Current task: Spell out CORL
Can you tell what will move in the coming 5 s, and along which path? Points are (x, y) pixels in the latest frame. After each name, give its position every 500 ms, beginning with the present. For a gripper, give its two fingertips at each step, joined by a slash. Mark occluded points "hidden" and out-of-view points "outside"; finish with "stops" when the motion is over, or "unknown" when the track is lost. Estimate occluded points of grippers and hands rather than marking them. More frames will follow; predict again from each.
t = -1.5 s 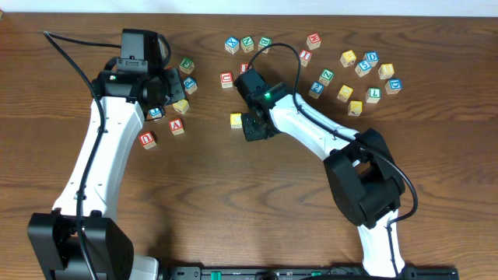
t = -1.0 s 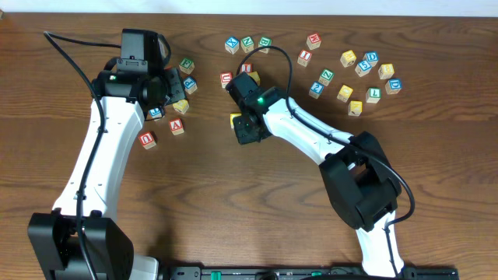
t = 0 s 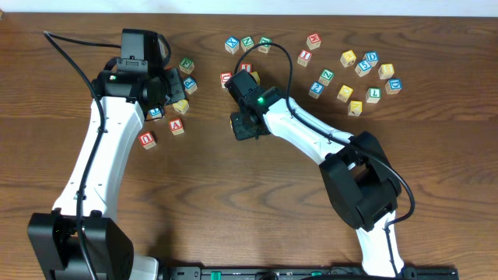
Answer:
robot's right gripper: (247, 129)/(247, 129) (248, 126)/(248, 126) (286, 110)/(286, 110) (282, 118)/(282, 118) (276, 119)/(276, 119) (275, 116)/(275, 116) (255, 123)/(255, 123) (257, 134)/(257, 134) (256, 130)/(256, 130) (257, 128)/(257, 128) (262, 118)/(262, 118)

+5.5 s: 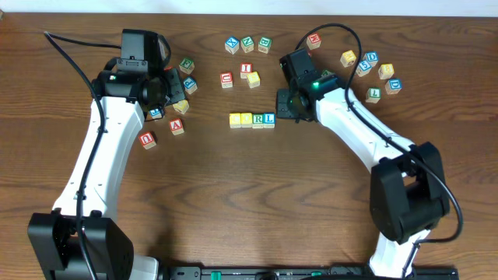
robot's left gripper: (172, 89)/(173, 89) (172, 89)/(173, 89) (172, 89)/(173, 89) (172, 89)/(173, 89) (143, 82)/(170, 77) (133, 83)/(176, 75) stops
robot's right gripper: (289, 109)/(289, 109) (282, 117)/(282, 117) (276, 117)/(276, 117) (276, 117)/(276, 117) (308, 79)/(335, 81) (361, 114)/(410, 118) (390, 148)/(446, 151) (389, 120)/(440, 124) (366, 153)/(407, 154) (360, 157)/(400, 158) (360, 158)/(400, 158)

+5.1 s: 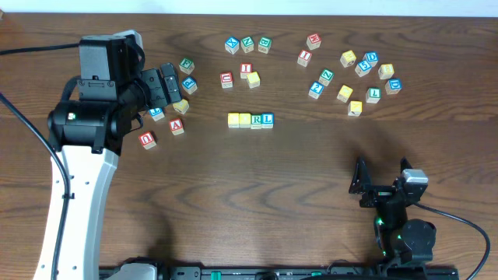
robot's left gripper: (133, 83)/(176, 75) (124, 86)/(169, 80) (113, 130)/(155, 124) (119, 162)/(159, 156) stops

